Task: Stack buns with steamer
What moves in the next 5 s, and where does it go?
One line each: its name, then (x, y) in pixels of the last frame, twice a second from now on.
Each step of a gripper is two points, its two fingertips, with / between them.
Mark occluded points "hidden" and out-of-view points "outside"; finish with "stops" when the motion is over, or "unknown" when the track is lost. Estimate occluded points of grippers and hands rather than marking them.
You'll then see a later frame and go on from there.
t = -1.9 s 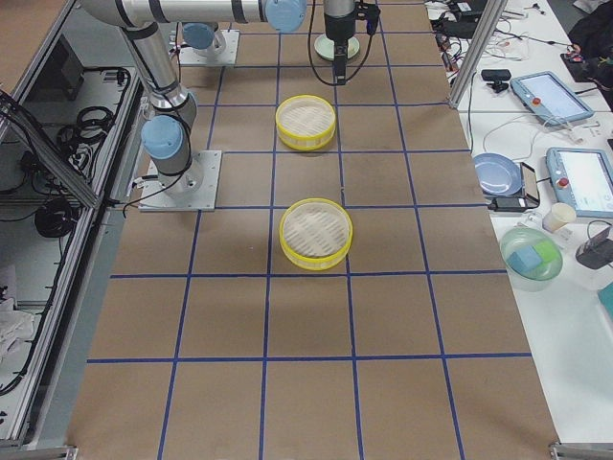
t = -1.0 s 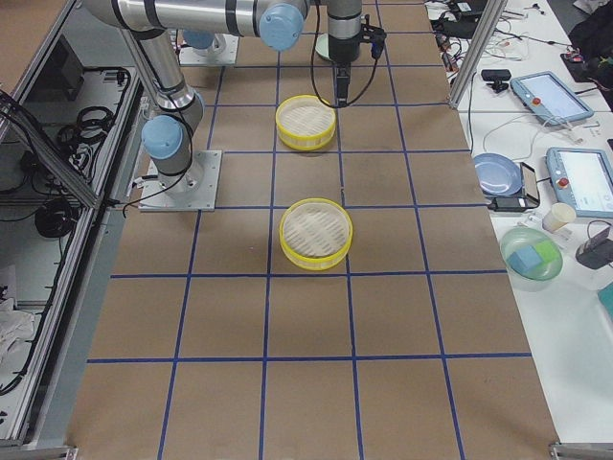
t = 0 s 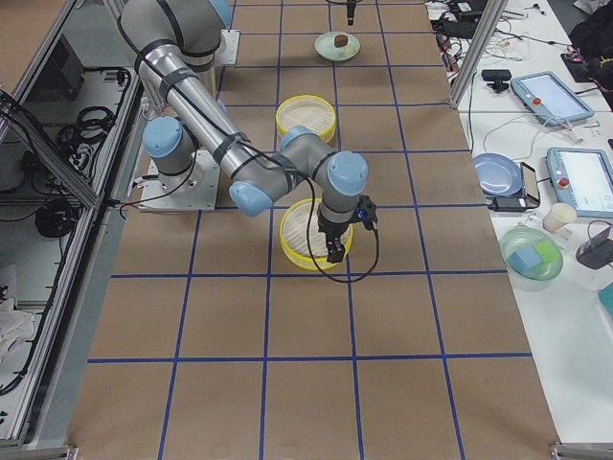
yellow steamer basket: (315, 233) (316, 235) (317, 235) (319, 225) (321, 203) (323, 181) (324, 162) (321, 161) (318, 157) (317, 147) (314, 132)
white bun: (343, 52) (343, 52) (343, 52) (342, 53) (339, 56) (337, 59) (334, 62) hidden hidden hidden hidden
robot's left gripper: (352, 16)/(351, 27) (349, 36)/(347, 47) (346, 46)/(344, 56) (345, 51)/(345, 53) (346, 43)/(346, 44) (341, 44)/(341, 45) (325, 67)/(325, 68) (309, 87)/(309, 88) (299, 94)/(299, 95) (302, 88)/(300, 96) (327, 53)/(326, 65)
robot's right gripper: (322, 232)/(330, 260) (323, 255)/(329, 280) (322, 263)/(323, 271) (326, 252)/(326, 255) (329, 209)/(330, 211) (330, 189)/(330, 191) (329, 187)/(330, 190) (324, 187)/(324, 189) (322, 186)/(322, 188) (318, 171)/(318, 174) (312, 144)/(312, 146)

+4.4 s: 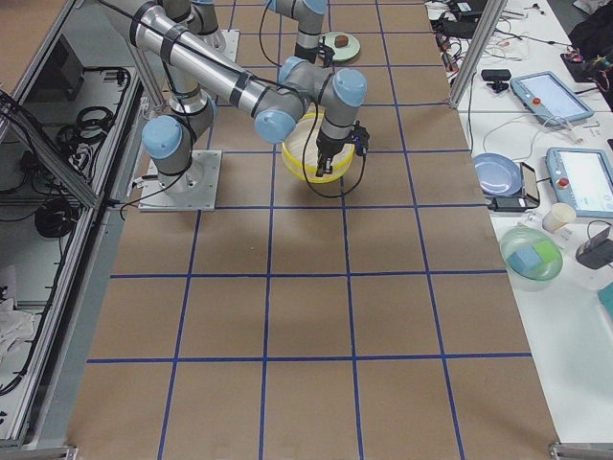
yellow steamer basket: (317, 149) (314, 134) (311, 120) (308, 108) stops
robot's left gripper: (301, 90)/(299, 97) (324, 57)/(323, 69) (342, 23)/(342, 36) (343, 18)/(344, 30) (340, 26)/(345, 38) (338, 36)/(343, 47) (338, 44)/(340, 48) (346, 31)/(346, 32) (343, 12)/(343, 13) (334, 20)/(335, 21) (319, 44)/(319, 45)
robot's right gripper: (319, 173)/(319, 175) (312, 148)/(312, 150) (312, 126)/(312, 128) (309, 126)/(309, 127) (308, 128)/(308, 129) (307, 127)/(307, 129) (305, 130)/(305, 132) (316, 113)/(316, 126) (336, 61)/(336, 79) (338, 29)/(338, 48) (336, 28)/(336, 47)

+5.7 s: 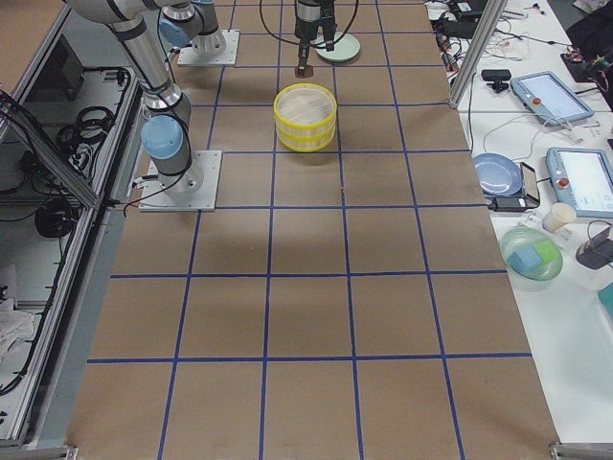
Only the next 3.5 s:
brown bun: (304, 71) (304, 80) (304, 90) stops
robot's left gripper: (302, 74)/(302, 75) (302, 86)/(302, 88) (305, 82)/(304, 90) (312, 69)/(312, 80) (336, 28)/(338, 40) outside outside outside

